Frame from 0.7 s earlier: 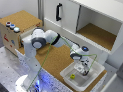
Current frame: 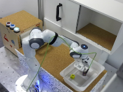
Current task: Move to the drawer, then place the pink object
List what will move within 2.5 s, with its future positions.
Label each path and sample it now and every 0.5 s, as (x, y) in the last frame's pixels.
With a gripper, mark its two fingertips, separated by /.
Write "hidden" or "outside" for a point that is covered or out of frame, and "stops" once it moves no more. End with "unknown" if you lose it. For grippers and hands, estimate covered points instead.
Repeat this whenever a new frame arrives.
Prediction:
pink block: hidden (81, 56) hidden hidden hidden (42, 32)
gripper: (84, 66)/(81, 65) (83, 56)/(80, 55) (74, 46)/(71, 45) (62, 37)/(59, 36) (49, 32)/(47, 32) (39, 30)/(37, 31)

